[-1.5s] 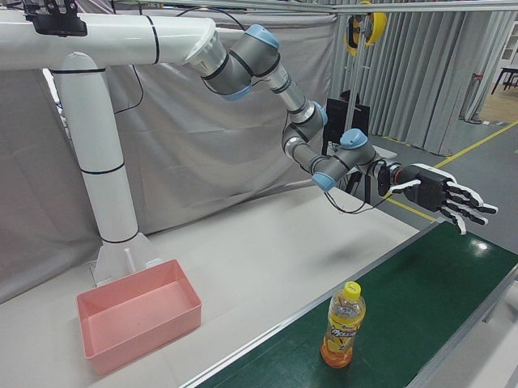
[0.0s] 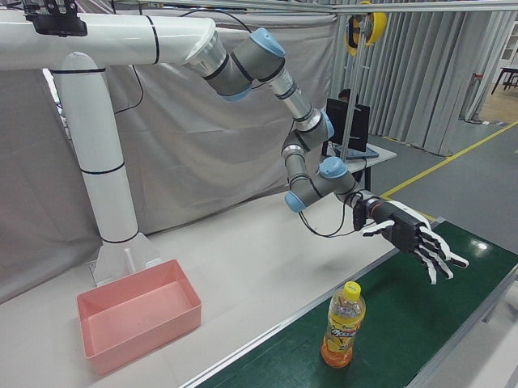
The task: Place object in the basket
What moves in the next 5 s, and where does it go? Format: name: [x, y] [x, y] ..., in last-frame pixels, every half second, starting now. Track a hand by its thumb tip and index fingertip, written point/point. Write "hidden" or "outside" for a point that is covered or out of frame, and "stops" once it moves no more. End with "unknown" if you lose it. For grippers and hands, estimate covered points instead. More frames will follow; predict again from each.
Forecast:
yellow-capped iced tea bottle: [343, 327] [343, 327] [343, 327] [342, 327] [341, 328] [339, 327] [331, 313] [276, 303] [216, 292] [160, 282] [147, 274]
robot hand: [363, 234]/[467, 265] [345, 259]/[453, 301] [326, 284]/[439, 338] [315, 298]/[424, 357] [308, 308]/[408, 368] [303, 317]/[387, 374] [308, 317]/[340, 347] [255, 304]/[275, 331] [194, 290]/[207, 317] [138, 275]/[145, 303] [124, 260]/[132, 294]

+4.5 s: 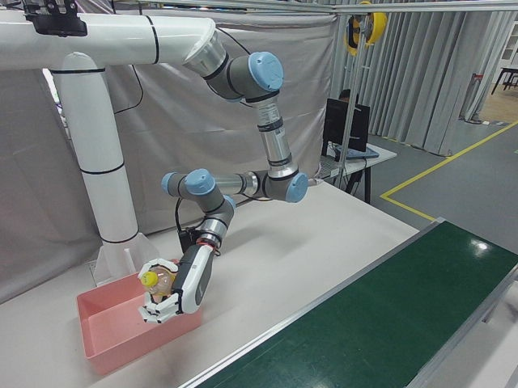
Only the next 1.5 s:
yellow-capped iced tea bottle: [161, 283] [147, 273] [155, 288] [160, 297]
robot hand: [139, 276]/[146, 304] [124, 261]/[133, 294] [123, 250]/[128, 302] [122, 244]/[125, 307]

